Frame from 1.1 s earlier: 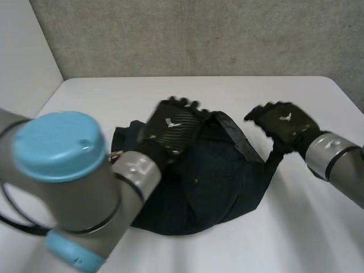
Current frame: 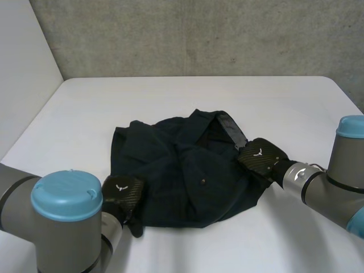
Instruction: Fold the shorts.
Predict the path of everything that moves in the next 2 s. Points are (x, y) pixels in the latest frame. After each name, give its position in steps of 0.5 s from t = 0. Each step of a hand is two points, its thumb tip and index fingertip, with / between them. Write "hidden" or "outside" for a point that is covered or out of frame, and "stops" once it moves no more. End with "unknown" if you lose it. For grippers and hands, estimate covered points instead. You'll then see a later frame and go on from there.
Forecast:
dark green shorts: (185, 171) (200, 174) (215, 176) (209, 175) (201, 160)
left robot hand: (138, 234)/(140, 199) (139, 231)/(140, 188) (139, 228)/(139, 176) (162, 207)/(174, 185) (145, 146)/(142, 136)
right robot hand: (250, 175)/(239, 159) (264, 146)/(254, 134) (278, 117)/(269, 109) (263, 118)/(253, 110) (260, 134)/(251, 125)

